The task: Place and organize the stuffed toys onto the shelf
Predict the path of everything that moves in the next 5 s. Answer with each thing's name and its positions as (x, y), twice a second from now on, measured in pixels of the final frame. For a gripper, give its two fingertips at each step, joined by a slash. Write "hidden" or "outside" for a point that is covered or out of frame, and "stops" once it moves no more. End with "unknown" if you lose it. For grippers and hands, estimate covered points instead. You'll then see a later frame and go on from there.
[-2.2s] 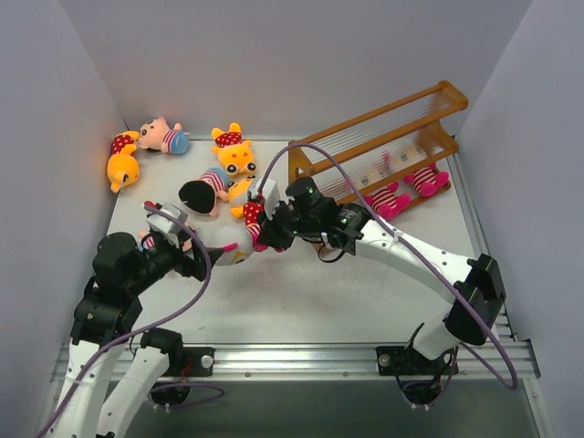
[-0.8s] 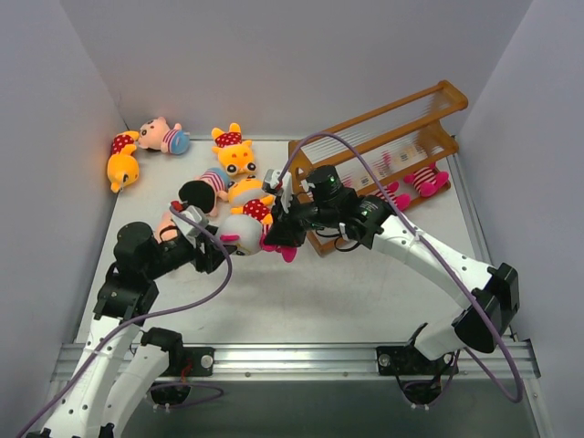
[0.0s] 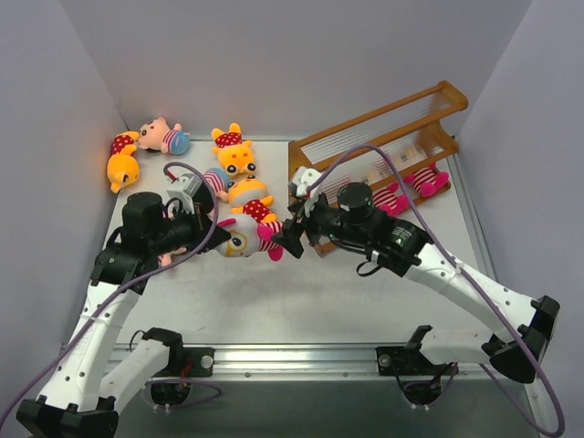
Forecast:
white and pink striped plush panda: (246, 236) (241, 233) (245, 233) (246, 235) (247, 250) (250, 267) (258, 268) (273, 267) (302, 258) (327, 241) (338, 235)
robot's left gripper: (229, 233)/(229, 233) (220, 231)/(220, 231) (222, 231)/(222, 231) (225, 232)/(225, 232) (219, 236)/(229, 228) (199, 224)/(221, 210) (166, 217)/(194, 205) (166, 231)/(195, 222) stops
robot's right gripper: (271, 237)/(287, 209) (266, 272)/(282, 235) (269, 275)/(283, 241) (275, 254)/(282, 240) (279, 262)/(280, 258) (295, 290)/(296, 285) (298, 284)/(300, 280) (303, 277)/(306, 274) (329, 281)/(332, 279) (351, 264)/(355, 263) (353, 264)/(357, 263)

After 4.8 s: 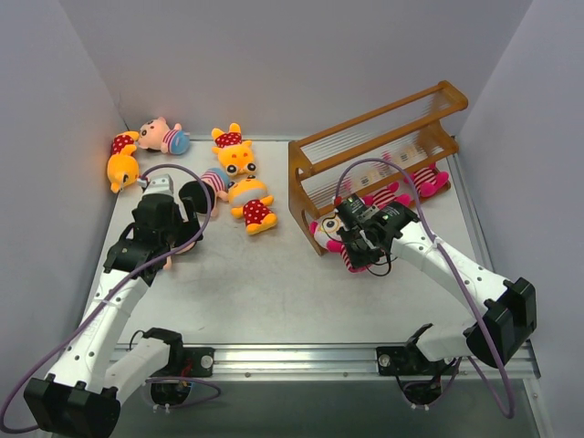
white and pink striped plush panda: (339, 240) (336, 226) (335, 214) (333, 211) stops
robot's right gripper: (355, 267)/(359, 266) (344, 250)/(348, 249) (339, 242)/(343, 241) (336, 242)/(340, 241) (334, 242)/(339, 241) (332, 240)/(339, 238) (328, 240)/(341, 237) (325, 240)/(340, 236) (321, 238)/(344, 233) (337, 229)/(364, 228) (385, 223)/(410, 232)

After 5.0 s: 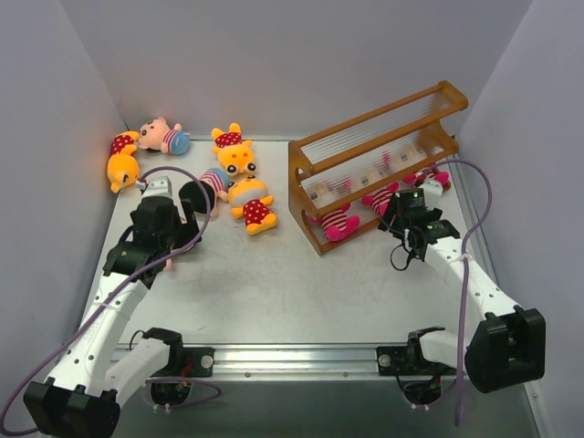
robot's right gripper: (388, 224)/(413, 233) (400, 225)/(428, 242) (397, 224)/(423, 242) (395, 219)/(420, 237) (394, 216)/(419, 233) (393, 216)/(419, 233) (392, 216)/(417, 233) (421, 208)/(446, 229) (448, 198)/(470, 222) (440, 202)/(461, 225) (436, 197)/(456, 219)

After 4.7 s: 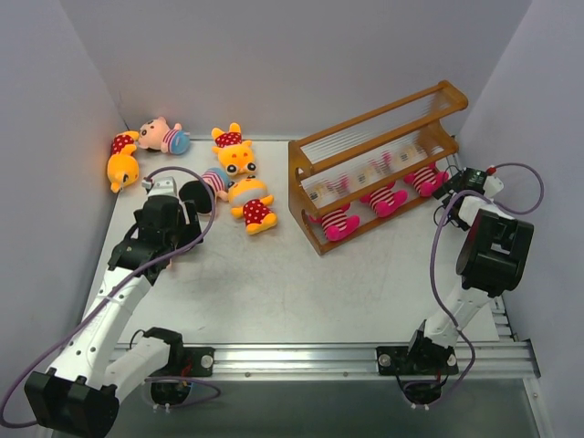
robot's left gripper: (163, 234)/(194, 229) (162, 235)/(193, 229) (162, 235)/(193, 229) (162, 235)/(193, 229) (161, 234)/(193, 228) (162, 235)/(193, 228) (141, 248)/(166, 231) (140, 241)/(163, 221) (169, 210)/(193, 197) (220, 188)/(240, 182) (235, 195)/(256, 190)
robot's right gripper: (440, 199)/(460, 221) (435, 196)/(455, 218) (435, 192)/(455, 214) (438, 194)/(459, 216) (456, 181)/(481, 204) (450, 151)/(488, 168) (405, 167)/(447, 166) (379, 186)/(418, 176) (368, 192)/(406, 177) (362, 196)/(399, 179) (357, 201)/(392, 182)

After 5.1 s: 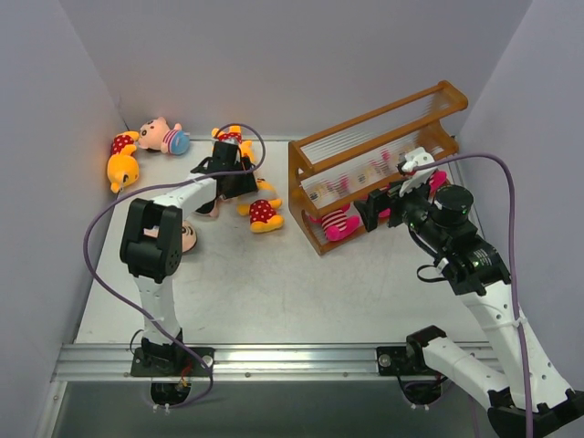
orange plush fox in red dotted outfit: (259, 203) (246, 207) (233, 212) (221, 217) (216, 220) (212, 219) (211, 218) (211, 217) (212, 216) stops
robot's left gripper: (240, 195)/(257, 190) (242, 203)/(242, 203) (219, 196)/(219, 196) (203, 203)/(203, 203) (197, 209)/(197, 209) (196, 212)/(196, 211) (199, 211)/(199, 211) stops
robot's right gripper: (355, 202)/(390, 183) (340, 210)/(372, 189) (285, 238)/(313, 212) (234, 251)/(263, 224) (214, 255)/(241, 231) (214, 263)/(237, 240) (223, 250)/(229, 245) (220, 256)/(231, 247) (221, 255)/(235, 244) (226, 257)/(243, 244) (233, 252)/(240, 246)

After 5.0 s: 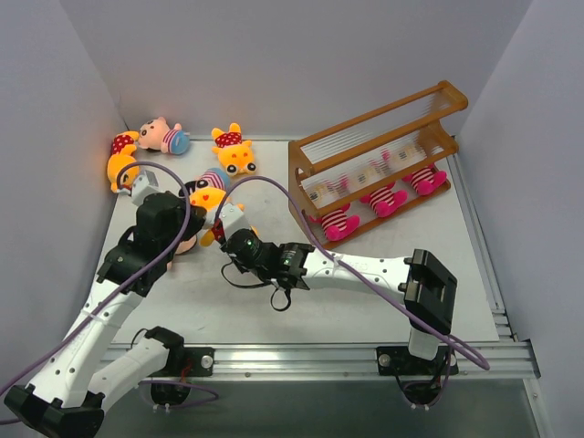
orange plush fox in red dotted outfit: (215, 214) (230, 215) (280, 209) (322, 205) (358, 196) (386, 163) (402, 149) (416, 137) (420, 130) stops
robot's left gripper: (202, 209)/(202, 209) (190, 208)/(213, 194) (171, 187)/(198, 172) (170, 197)/(199, 184) (171, 201)/(200, 189) (174, 212)/(206, 206) (177, 224)/(209, 222) (168, 223)/(201, 220) stops
robot's right gripper: (235, 251)/(240, 246) (261, 243)/(265, 240) (300, 248)/(305, 246) (346, 243)/(351, 242) (370, 236)/(375, 236) (399, 198)/(404, 198) (414, 181)/(419, 180) (429, 169)/(433, 169) (432, 161)/(436, 161) (430, 162)/(436, 160) (427, 164)/(443, 162)

